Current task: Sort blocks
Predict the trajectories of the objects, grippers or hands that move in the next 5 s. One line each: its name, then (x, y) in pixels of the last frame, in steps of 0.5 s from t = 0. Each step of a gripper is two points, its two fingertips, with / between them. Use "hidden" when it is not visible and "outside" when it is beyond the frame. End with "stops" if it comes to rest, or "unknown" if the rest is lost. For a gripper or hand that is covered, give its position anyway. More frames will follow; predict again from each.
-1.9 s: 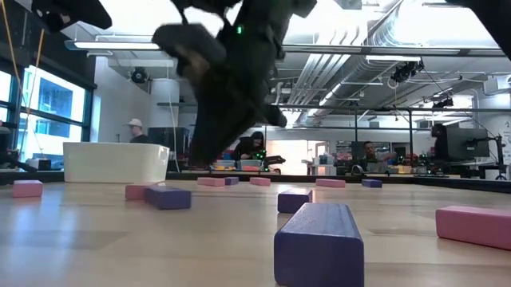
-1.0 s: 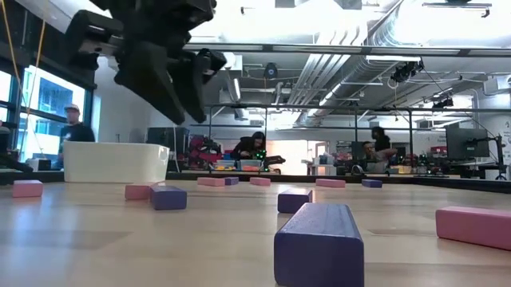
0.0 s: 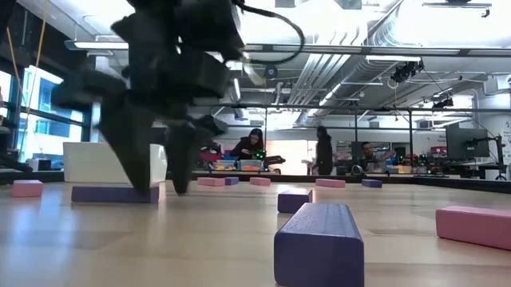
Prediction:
purple block: (115, 194) (115, 194) (115, 194) (117, 194) (55, 72) hidden hidden hidden hidden hidden hidden
purple block: (295, 201) (295, 201) (295, 201) (295, 201) (295, 201) (295, 201) (295, 201) (295, 201) (295, 201) (278, 186) (236, 150)
robot's left gripper: (185, 192)/(152, 192) (130, 158)/(108, 148) (116, 179)/(94, 177) (114, 207)/(90, 209) (41, 107)/(34, 102) outside outside outside (143, 54)/(129, 24) (157, 53)/(149, 25) (158, 53)/(149, 24)
robot's right gripper: outside outside outside outside outside outside (299, 19)/(299, 19) (308, 21)/(309, 22) (265, 119)/(315, 134) (294, 168)/(330, 172) (295, 209)/(327, 210)

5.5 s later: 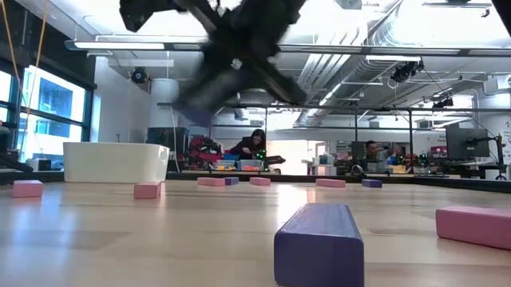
robot's left gripper: (182, 4)/outside outside outside outside outside outside outside outside outside outside (172, 4)/outside
robot's right gripper: (203, 119)/(204, 119) outside outside outside outside outside outside (318, 2)/(317, 33) (351, 44)/(344, 67) outside/(416, 22) outside/(391, 3)

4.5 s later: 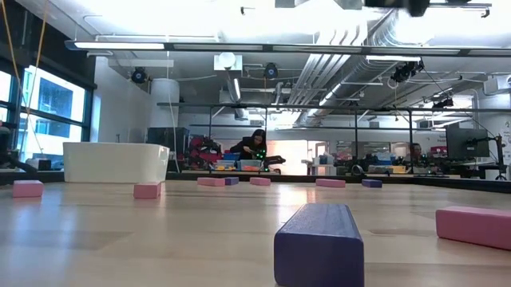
purple block: (319, 246) (319, 246) (319, 246) (339, 247) (326, 184) (240, 57) hidden hidden hidden hidden hidden
robot's left gripper: outside (172, 4)/outside (171, 25)/(153, 4) (181, 21)/outside outside outside outside outside outside outside (157, 3)/outside
robot's right gripper: outside/(416, 22) outside/(391, 3) (324, 161)/(427, 189) (319, 226)/(413, 243) (381, 238)/(388, 239) (242, 35)/(242, 36) outside outside outside outside outside

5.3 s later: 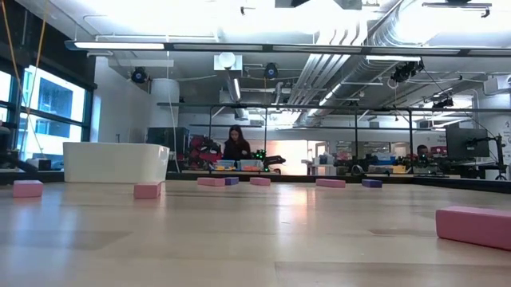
purple block: (230, 181) (230, 181) (230, 181) (230, 181) (230, 181) (230, 181) (230, 181) (230, 181) (232, 165) (243, 91) (261, 57)
robot's left gripper: outside outside outside (193, 65)/(200, 45) (226, 141)/(241, 134) (234, 160)/(251, 160) (220, 174)/(239, 173) (218, 185)/(236, 184) (217, 179)/(220, 179) (244, 80)/(246, 79) (257, 60)/(259, 60)
robot's right gripper: outside/(292, 6) (272, 13)/(288, 27) (271, 11)/(287, 28) (266, 7)/(285, 25) outside/(307, 9) (311, 12)/(323, 22) (313, 16)/(325, 26) (313, 16)/(325, 26) (314, 17)/(326, 26) (299, 15)/(310, 28) (274, 38)/(287, 51)

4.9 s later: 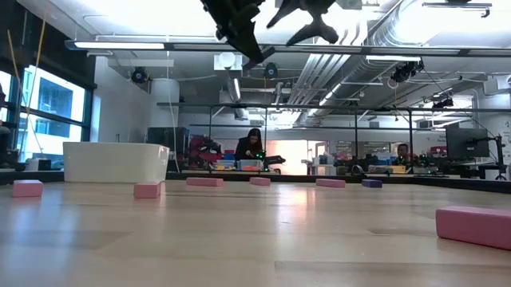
purple block: (259, 58) (268, 54) (271, 54) (274, 50) (233, 37) (176, 26) hidden hidden hidden hidden hidden
robot's left gripper: (257, 60)/(258, 60) (267, 55)/(268, 55) (268, 54)/(269, 53) (232, 56)/(236, 54) (154, 29)/(161, 14) outside outside outside outside outside outside
robot's right gripper: (274, 32)/(286, 46) (271, 48)/(284, 61) (277, 54)/(278, 55) (293, 40)/(293, 40) (261, 44)/(261, 44) outside outside outside outside outside outside

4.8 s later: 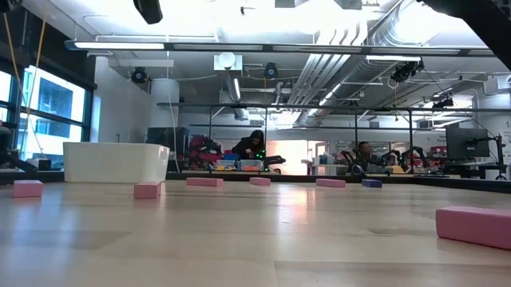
robot's left gripper: outside outside outside outside outside outside (107, 40)/(106, 11) (226, 75)/(230, 56) (226, 51)/(227, 34) (220, 51)/(220, 34) (222, 50)/(222, 32)
robot's right gripper: outside outside outside outside outside outside (272, 76)/(284, 78) (303, 102)/(311, 106) (337, 133)/(347, 137) (363, 165)/(379, 164) (366, 178)/(382, 178)

